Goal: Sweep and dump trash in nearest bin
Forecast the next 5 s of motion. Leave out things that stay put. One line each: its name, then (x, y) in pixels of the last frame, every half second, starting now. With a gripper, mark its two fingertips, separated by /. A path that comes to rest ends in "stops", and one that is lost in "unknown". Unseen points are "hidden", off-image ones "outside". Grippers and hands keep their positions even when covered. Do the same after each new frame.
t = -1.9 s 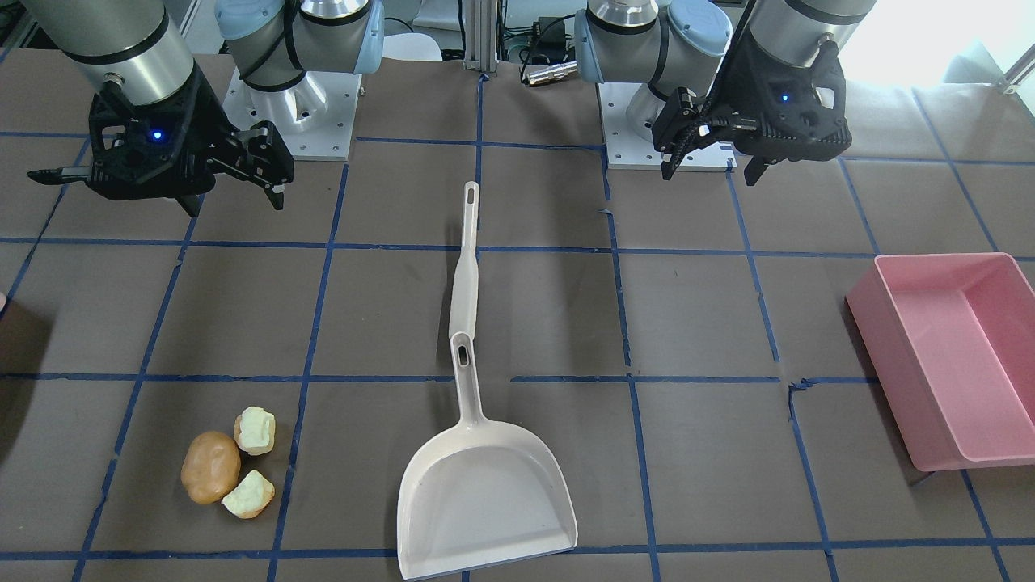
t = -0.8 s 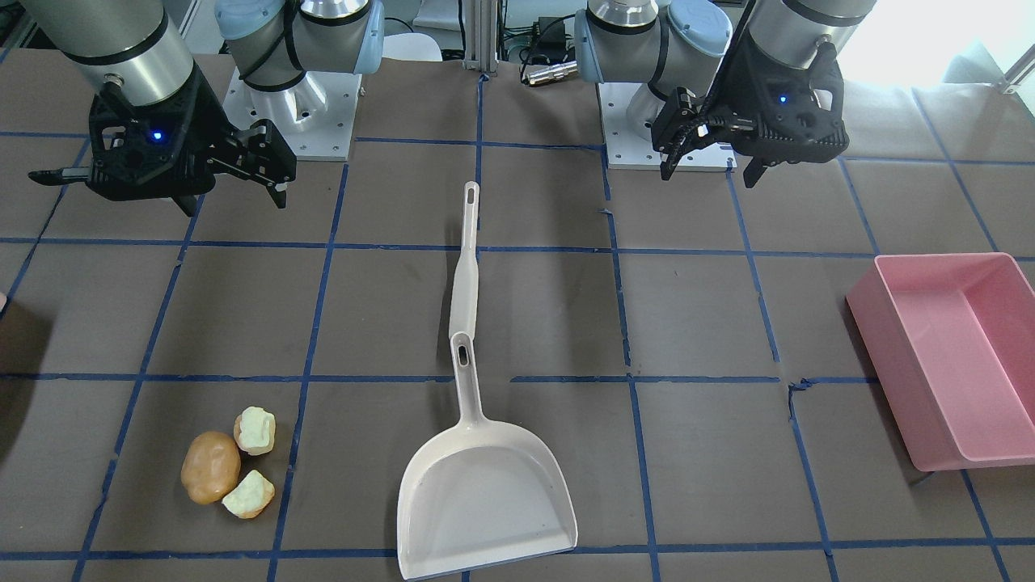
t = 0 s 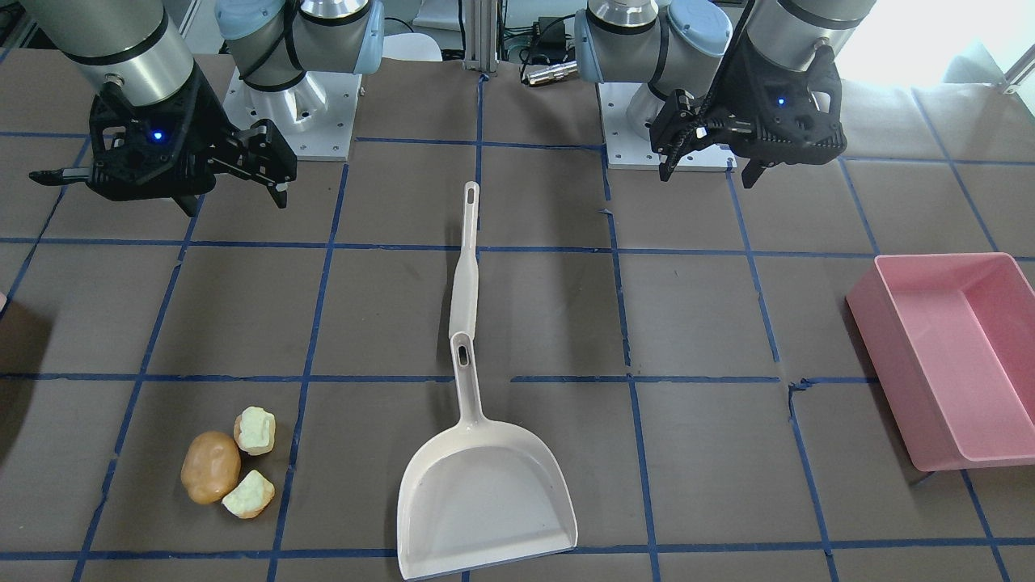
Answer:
white hand brush: (466, 268) (466, 268) (466, 268) (466, 268) (466, 268) (466, 268) (460, 273) (453, 277) (446, 282) (453, 271) (475, 255)
robot's left gripper: (739, 182)/(664, 176) (737, 182)/(662, 176) (720, 180)/(645, 173) (708, 180)/(634, 173) (610, 171)/(543, 163) (532, 197)/(475, 187) (494, 222)/(443, 213) (489, 222)/(444, 213) (476, 221)/(457, 217) (473, 216)/(461, 214) (495, 186)/(483, 184)

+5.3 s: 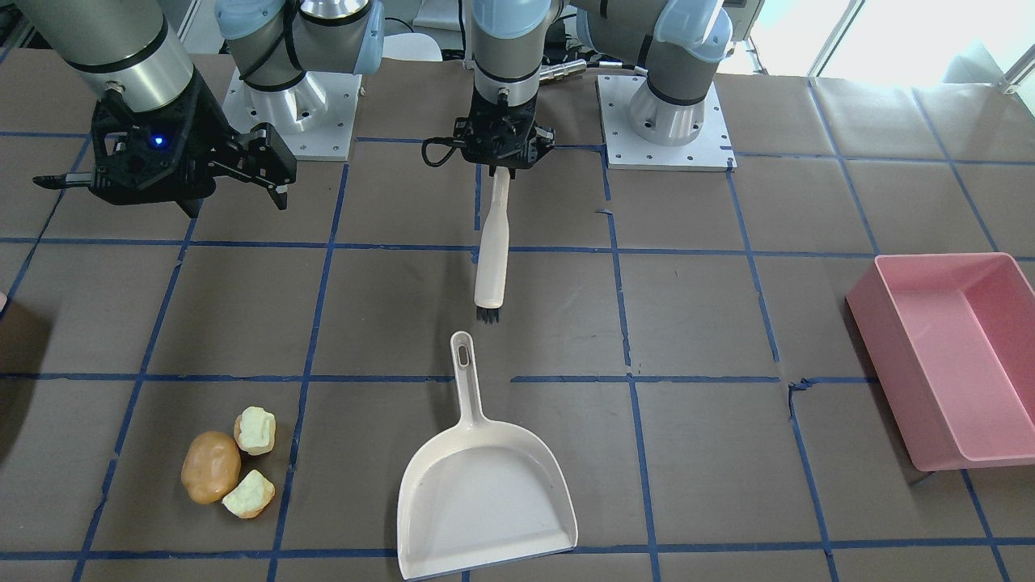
white hand brush: (493, 244) (595, 263) (636, 268) (643, 266) (646, 265) (647, 265) (649, 265) (649, 265) (649, 268) (640, 274) (530, 324)
white dustpan: (484, 480) (484, 480) (484, 480) (484, 480) (484, 480) (484, 480) (483, 480) (479, 477) (381, 439) (279, 402) (167, 392)
robot's left gripper: (517, 171)/(504, 170) (603, 173)/(587, 172) (648, 184)/(630, 181) (649, 171)/(632, 169) (651, 171)/(634, 170) (648, 171)/(631, 169) (648, 170)/(631, 169) (648, 170)/(631, 168) (648, 170)/(631, 168) (640, 175)/(623, 175) (567, 210)/(550, 209)
robot's right gripper: (285, 206)/(205, 214) (329, 258)/(250, 268) (486, 357)/(415, 368) (518, 394)/(453, 405) (491, 387)/(428, 399) (500, 375)/(439, 385) (492, 377)/(449, 384) (471, 373)/(450, 376) (434, 354)/(411, 358) (242, 270)/(216, 279) (64, 246)/(39, 262)

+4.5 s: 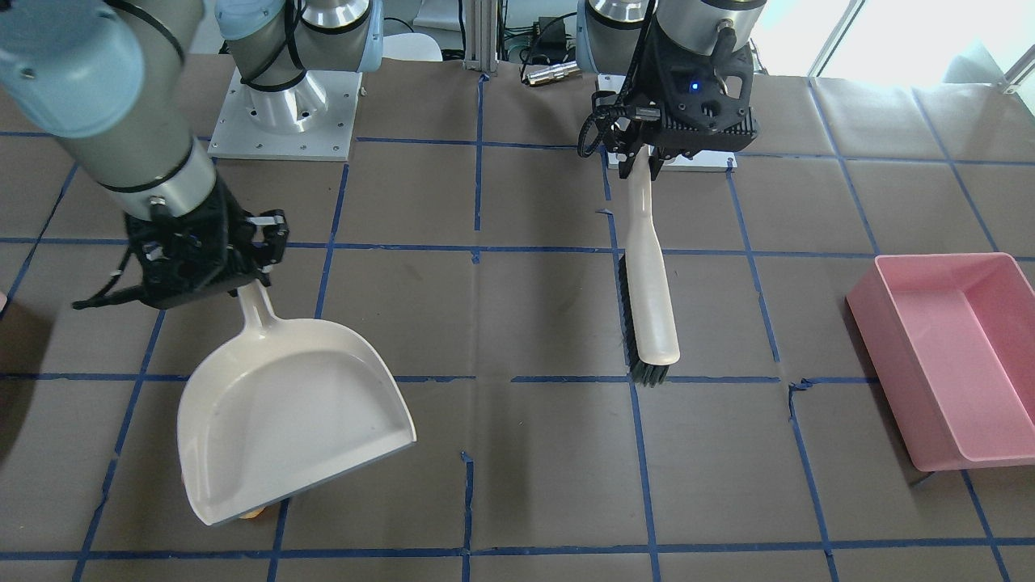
white hand brush: (649, 270) (538, 320) (434, 369) (376, 398) (319, 428) (284, 446) (281, 445) (256, 432) (210, 407) (190, 372) (255, 322)
white dustpan: (288, 403) (175, 392) (77, 386) (104, 408) (131, 431) (147, 445) (147, 445) (146, 445) (144, 447) (142, 450) (134, 457)
brown potato: hidden hidden (211, 467) (214, 470) (217, 472) (218, 474) (218, 474) (197, 470) (154, 461) (126, 457) (118, 459)
pale bread chunk: hidden hidden (254, 430) (255, 429) (255, 429) (255, 428) (254, 428) hidden hidden hidden (179, 409)
pale bread chunk: (249, 495) (249, 495) (249, 495) (250, 497) (250, 498) (251, 500) (251, 500) (231, 498) (192, 496) (167, 496) (157, 504)
robot's left gripper: (642, 174)/(625, 174) (577, 205)/(561, 205) (446, 277)/(429, 275) (351, 336)/(335, 335) (315, 355)/(301, 355) (302, 357)/(287, 357) (293, 355)/(278, 356) (265, 348)/(251, 347) (244, 337)/(231, 332) (246, 321)/(234, 314) (304, 252)/(291, 246)
robot's right gripper: (258, 275)/(232, 284) (75, 244)/(49, 260) outside (37, 361)/(20, 380) (66, 374)/(51, 394) (71, 376)/(56, 396) (71, 376)/(56, 396) (68, 376)/(53, 395) (65, 377)/(50, 396) stops

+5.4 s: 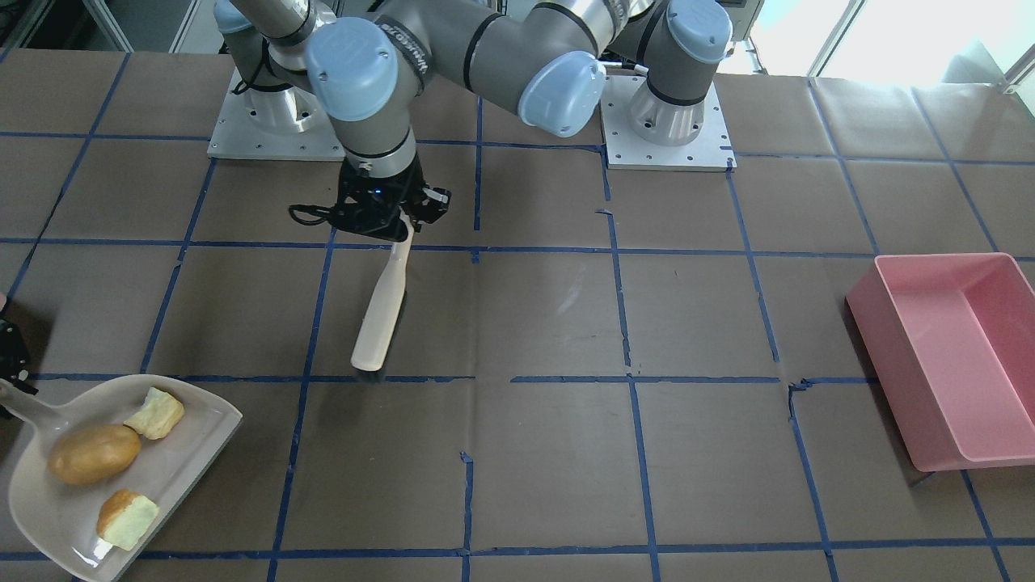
white hand brush: (385, 299) (443, 292) (458, 290) (470, 290) stops
white dustpan: (107, 466) (50, 442) hidden hidden hidden hidden hidden hidden hidden hidden hidden
brown potato: (94, 454) (28, 423) hidden hidden hidden hidden hidden hidden hidden hidden hidden
pale bread chunk: (155, 414) (94, 390) hidden hidden hidden hidden hidden hidden hidden hidden hidden
pale bread chunk: (126, 519) (39, 497) hidden hidden hidden hidden hidden hidden hidden hidden hidden
robot's left gripper: (414, 225)/(401, 222) (475, 224)/(463, 223) (490, 223)/(478, 222) (487, 221)/(475, 221) (481, 227)/(470, 227) (481, 233)/(469, 232) (485, 233)/(465, 232) (496, 231)/(452, 230) (505, 231)/(450, 228) (555, 212)/(484, 202) (627, 214)/(548, 203)
robot's right gripper: (35, 387)/(15, 407) outside outside outside outside outside outside outside outside outside outside

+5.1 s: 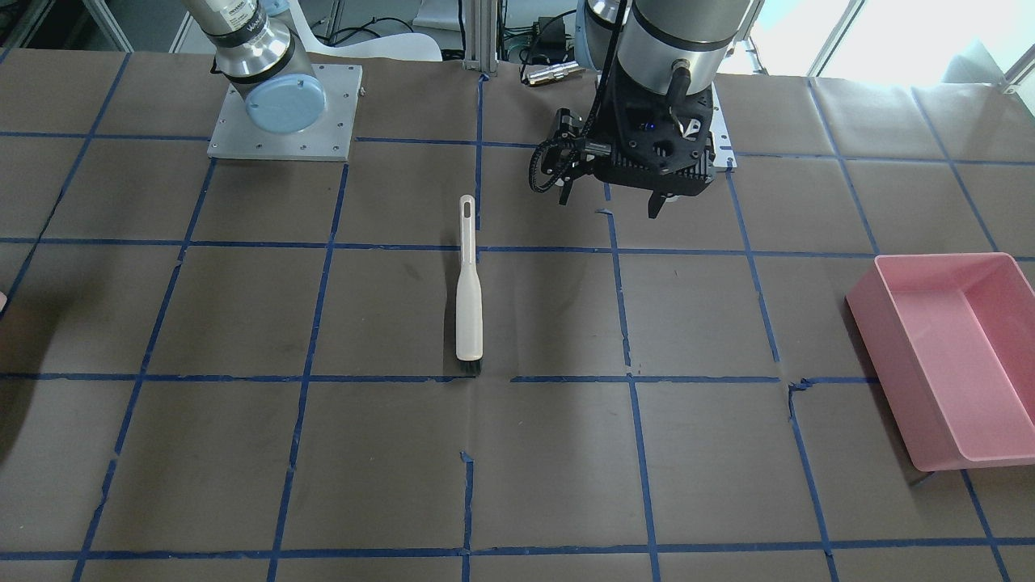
robot's left gripper: (644, 212)/(564, 200) (670, 205)/(589, 193) (672, 202)/(591, 190) (673, 200)/(592, 188) stops

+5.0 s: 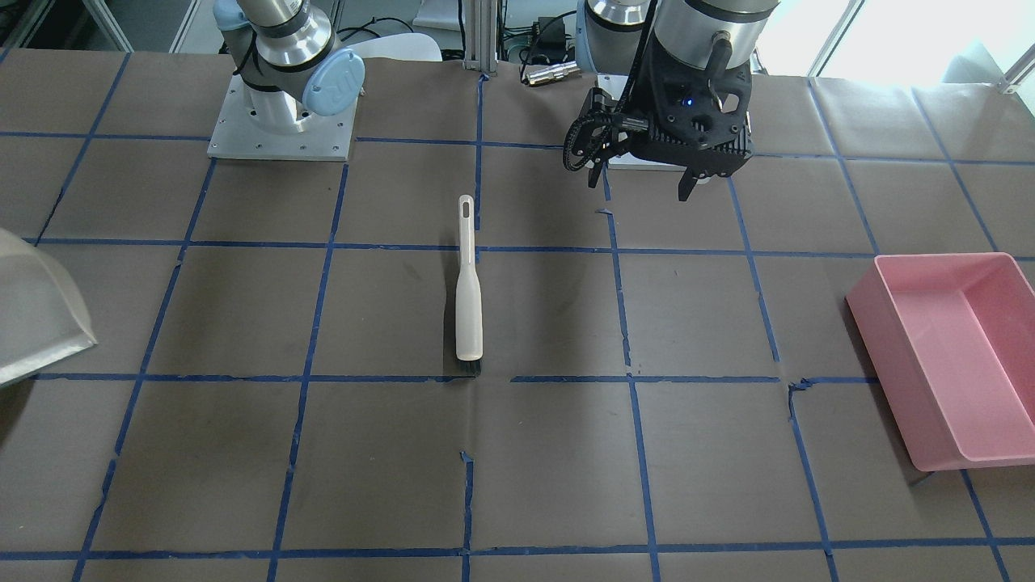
white dustpan: (3, 304) (140, 397) (258, 466) (345, 494) (432, 521) (463, 526) (466, 519) (469, 511) stops
robot's right gripper: outside (127, 266)/(105, 279) (250, 360)/(226, 368) (387, 415)/(362, 417) (474, 420)/(451, 419) (481, 411)/(459, 411) (477, 404)/(456, 405) (477, 402)/(455, 403) (489, 404)/(435, 407) (436, 404)/(364, 406) (374, 295)/(295, 293)

